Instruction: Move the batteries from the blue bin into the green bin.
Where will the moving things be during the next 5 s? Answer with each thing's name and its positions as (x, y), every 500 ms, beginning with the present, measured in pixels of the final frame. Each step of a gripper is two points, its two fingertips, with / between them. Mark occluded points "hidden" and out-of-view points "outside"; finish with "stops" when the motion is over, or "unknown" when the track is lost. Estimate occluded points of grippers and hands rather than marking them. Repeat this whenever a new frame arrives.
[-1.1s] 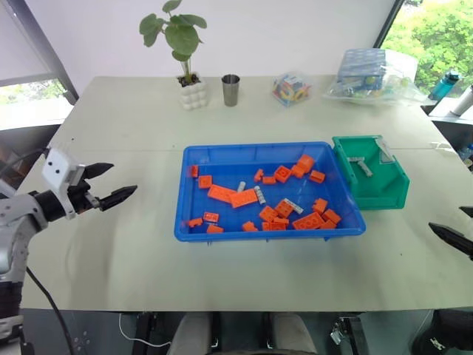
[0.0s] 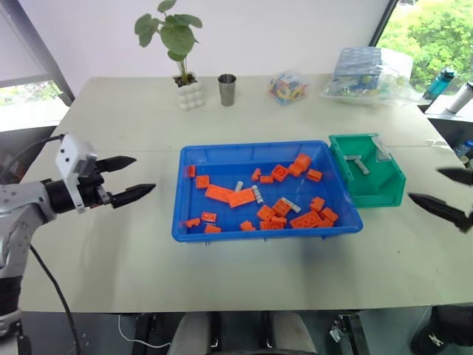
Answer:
grey battery: (237, 189) (243, 188) (240, 188) (240, 188) (238, 190) (237, 192) hidden (237, 191) (267, 183) (316, 170) (365, 158)
flat orange toy brick: (242, 197) (246, 197) (243, 197) (243, 196) (236, 191) (223, 186) (210, 186) stops
left gripper: (137, 160)/(156, 185) (174, 169)/(183, 205) (184, 177)/(190, 214) (182, 176)/(189, 213) (182, 173)/(190, 210) (183, 173)/(190, 209) (185, 173)/(193, 209) (188, 170)/(196, 206) (192, 167)/(200, 204) (195, 166)/(205, 202) (199, 165)/(210, 200)
right gripper: (435, 170)/(408, 194) (285, 155)/(281, 191) (233, 182)/(238, 214) (238, 181)/(242, 209) (239, 182)/(241, 199) (225, 179)/(221, 195) (225, 177)/(217, 195) (243, 179)/(232, 198) (272, 176)/(259, 192) (320, 165)/(306, 179) (367, 155)/(353, 166)

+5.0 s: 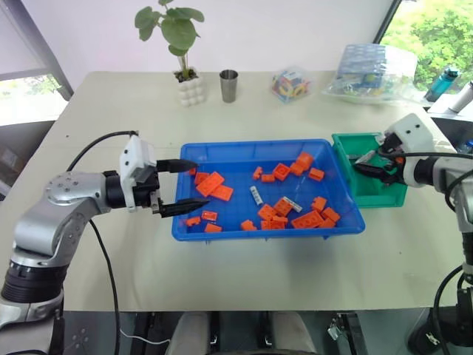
grey battery: (365, 158) hidden hidden (375, 188) hidden hidden hidden (375, 188) stops
grey battery: (256, 195) (256, 195) (256, 195) (257, 195) (278, 175) hidden hidden hidden hidden hidden hidden
grey battery: (293, 204) hidden hidden hidden (294, 205) (293, 204) (293, 204) (292, 204) (305, 192) (360, 150) (363, 189)
left gripper: (199, 165)/(210, 200) (200, 164)/(211, 201) (202, 166)/(213, 202) (204, 167)/(215, 203) (207, 168)/(218, 204) (209, 166)/(220, 203) (212, 165)/(221, 201) (213, 163)/(223, 199) (213, 162)/(223, 198) (212, 163)/(223, 199) (213, 159)/(223, 195)
right gripper: (367, 155)/(353, 166) (340, 163)/(319, 181) (294, 177)/(276, 197) (258, 188)/(244, 207) (282, 172)/(275, 179) (316, 163)/(302, 175) (334, 166)/(316, 182) (304, 197)/(294, 211) (308, 188)/(301, 195) (366, 141)/(354, 148) (379, 147)/(353, 161)

